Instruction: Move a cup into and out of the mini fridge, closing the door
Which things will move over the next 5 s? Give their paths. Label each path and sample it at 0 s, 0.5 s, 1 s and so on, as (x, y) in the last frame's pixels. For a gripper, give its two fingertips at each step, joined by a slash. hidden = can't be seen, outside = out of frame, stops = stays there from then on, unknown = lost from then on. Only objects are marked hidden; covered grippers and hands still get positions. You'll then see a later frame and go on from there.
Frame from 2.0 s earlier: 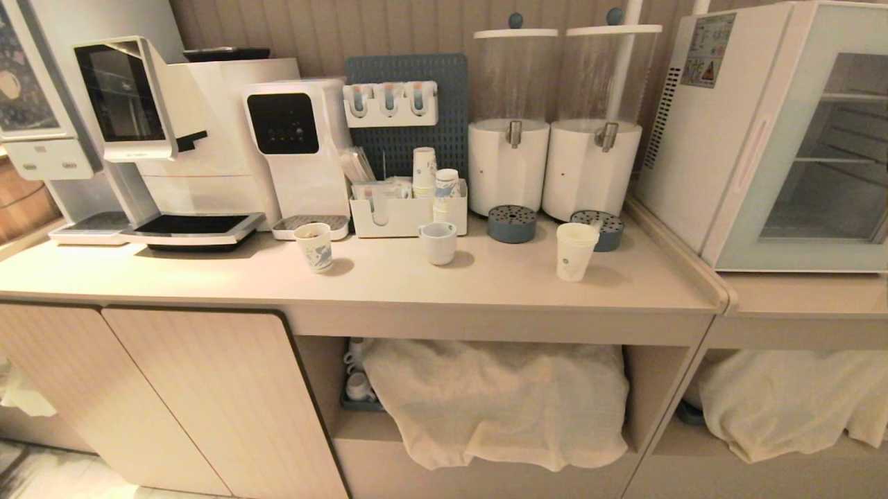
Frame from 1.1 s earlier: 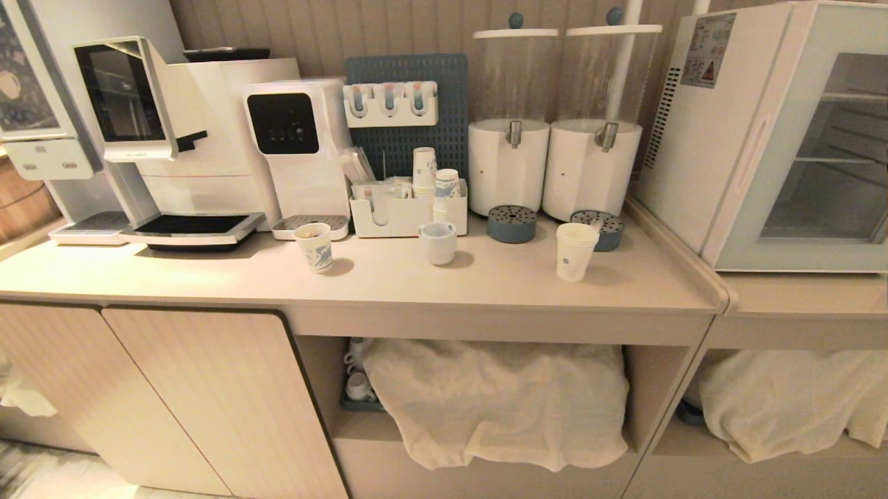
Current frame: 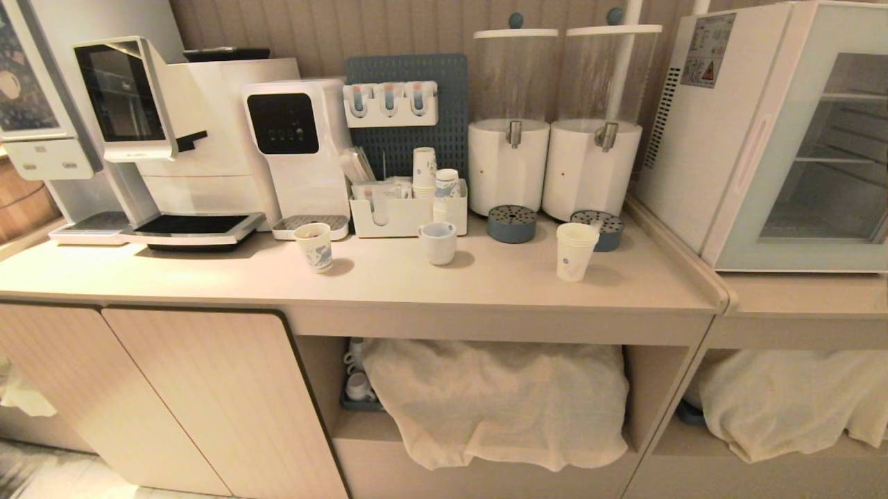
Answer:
mini fridge glass door: (827, 147) (827, 147) (825, 147) (809, 145) (771, 138) (724, 136) (674, 136) (616, 136) (559, 137) (534, 138) (530, 139)

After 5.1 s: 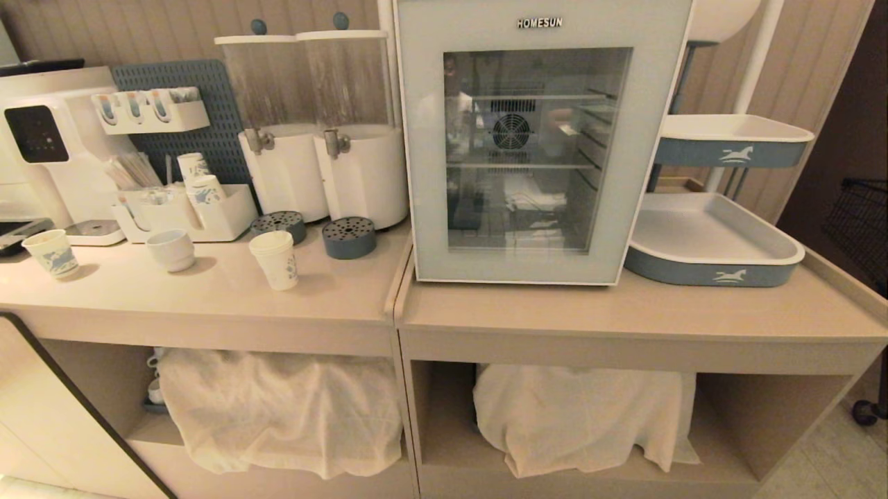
mini fridge glass door: (530, 139) (532, 140) (538, 144) (544, 148) (544, 148) (544, 148) (544, 148) (547, 150) (559, 158) stops

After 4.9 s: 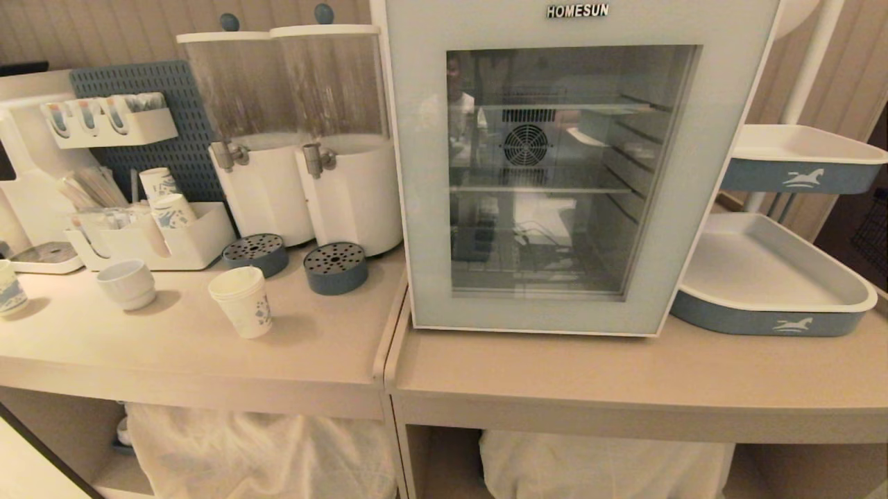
robot's left gripper: outside outside outside (30, 336)/(9, 460) (165, 251)/(211, 275) (245, 240)/(274, 266) (302, 215)/(322, 242) (349, 208)/(366, 237) (371, 214)/(377, 246) (382, 198)/(389, 230) (409, 208)/(417, 241)

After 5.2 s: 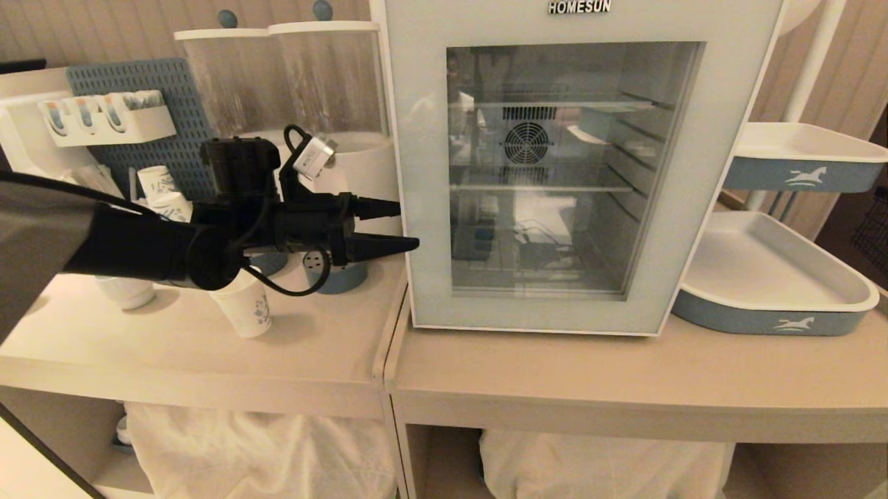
mini fridge glass door: (559, 158) (559, 159) (560, 162) (561, 166) (566, 175) (579, 188) (603, 205) (626, 221) (692, 229) (732, 229) (730, 229)
robot's left gripper: (412, 212)/(420, 246) (414, 218)/(421, 253) (410, 218)/(412, 253) (410, 220)/(409, 259) (417, 234)/(411, 285) (453, 267)/(454, 355) (493, 297)/(513, 420) (547, 338)/outside (612, 392)/outside (611, 439)/outside (555, 368)/outside

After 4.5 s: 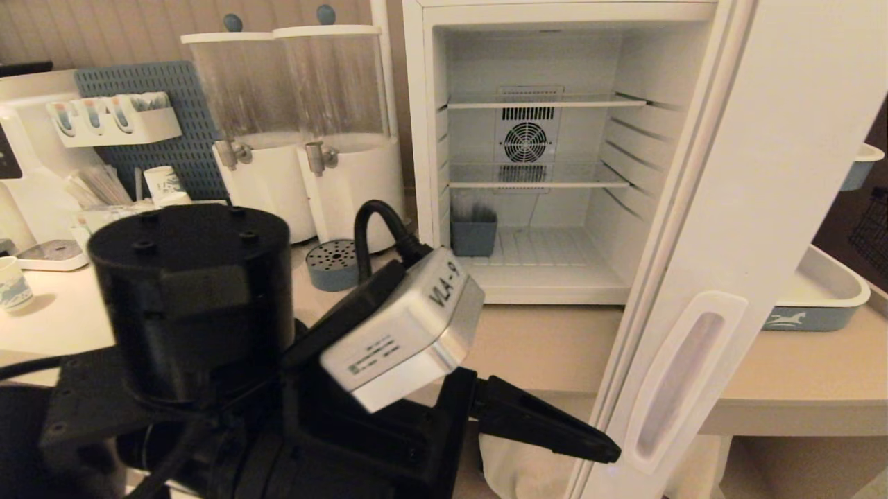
mini fridge glass door: (734, 229) (730, 229) (729, 229) (728, 229) (727, 229) (736, 230) (767, 247) (781, 255) stops
robot's left gripper: (608, 441)/outside (556, 361)/outside (557, 313)/(635, 438) (534, 310)/(587, 378) (556, 332)/(558, 335) (599, 345)/(602, 348) (694, 419)/(698, 424) (757, 471)/(762, 477) (686, 445)/(690, 450) (423, 274)/(426, 276) (134, 224)/(134, 225)

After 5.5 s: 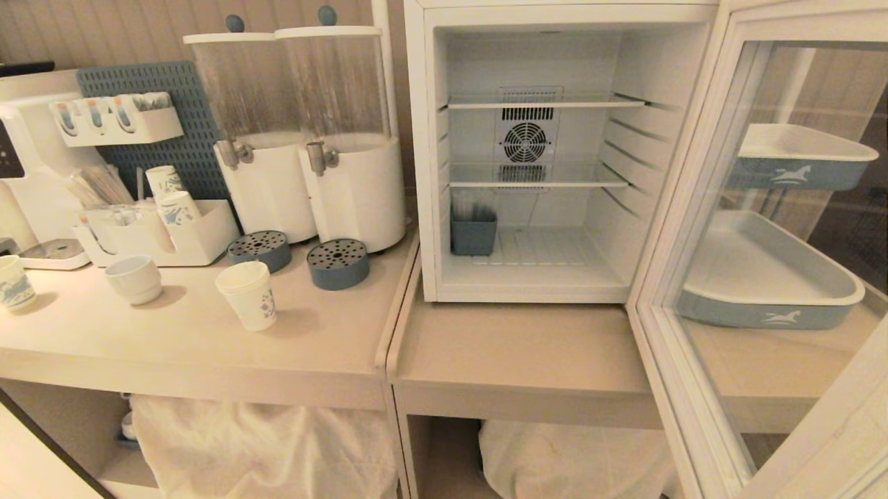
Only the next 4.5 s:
mini fridge glass door: (778, 255) (778, 255) (778, 255) (778, 255) (778, 255) (778, 255) (778, 255) (777, 254) (773, 250) (741, 211)

